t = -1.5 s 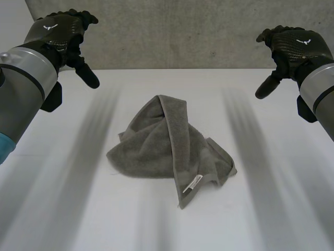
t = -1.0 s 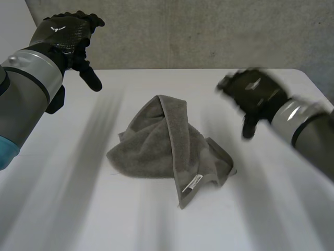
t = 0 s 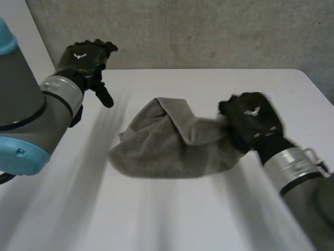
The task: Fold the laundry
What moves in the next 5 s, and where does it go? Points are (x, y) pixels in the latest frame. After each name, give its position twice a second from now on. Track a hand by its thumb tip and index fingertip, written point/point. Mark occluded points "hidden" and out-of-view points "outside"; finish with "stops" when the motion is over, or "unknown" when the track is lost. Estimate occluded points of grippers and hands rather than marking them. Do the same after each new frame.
gray towel: (173, 142) (188, 147) (204, 152) (203, 145) (184, 125) (152, 45) (157, 110) (161, 130) (163, 129) (170, 128) (173, 133)
left hand: (110, 105)/(116, 49) (127, 116)/(134, 78) (143, 127)/(151, 106) (128, 109)/(135, 92) (97, 111)/(106, 94) outside (98, 154)/(109, 133) (96, 153)/(108, 130) (96, 153)/(108, 130) (95, 155)/(107, 129) (88, 164)/(102, 127)
right hand: (233, 137)/(222, 112) (259, 139)/(252, 116) (285, 142)/(281, 119) (293, 121)/(289, 98) (262, 109)/(254, 89) outside (233, 150)/(221, 132) (240, 163)/(221, 134) (234, 167)/(223, 155) (269, 142)/(263, 127) (285, 143)/(280, 131)

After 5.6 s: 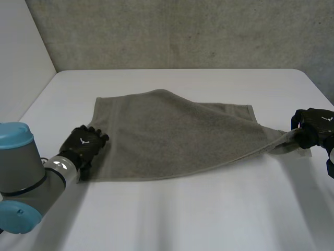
gray towel: (177, 136) (178, 135) (178, 134) (179, 133) (179, 132) (179, 132) (179, 133) (179, 133) (180, 133) (181, 137) (183, 154)
left hand: (85, 178)/(106, 138) (87, 174)/(106, 135) (88, 170)/(106, 131) (87, 171)/(104, 135) (87, 171)/(104, 138) (89, 166)/(104, 135) (91, 161)/(103, 132) (92, 157)/(103, 131) (94, 158)/(106, 134) (91, 161)/(104, 140) (65, 178)/(80, 153)
right hand: (299, 139)/(294, 127) (297, 140)/(292, 128) (296, 141)/(291, 129) (296, 141)/(290, 129) (295, 141)/(290, 129) (295, 142)/(290, 130) (295, 142)/(290, 130) (295, 142)/(289, 130) (294, 143)/(289, 131) (295, 150)/(288, 137) (303, 181)/(285, 164)

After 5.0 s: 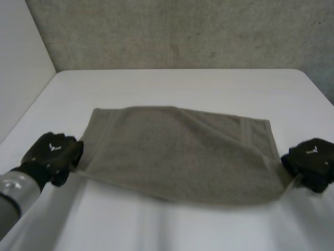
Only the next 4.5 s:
gray towel: (183, 154) (186, 146) (191, 144) (196, 142) (201, 140) (197, 141) (192, 143) (189, 145) stops
left hand: (65, 178)/(80, 153) (73, 135)/(83, 118) (79, 140)/(90, 113) (85, 145)/(96, 109) (90, 150)/(103, 105) (114, 153)/(127, 107) (138, 155)/(152, 109) (153, 156)/(167, 109) (138, 151)/(149, 101) (122, 145)/(130, 92)
right hand: (303, 181)/(285, 164) (295, 137)/(283, 123) (305, 138)/(294, 122) (314, 139)/(306, 121) (324, 140)/(317, 120) (297, 149)/(289, 128) (271, 158)/(260, 135) (249, 165)/(238, 142) (247, 165)/(236, 144) (245, 165)/(234, 146)

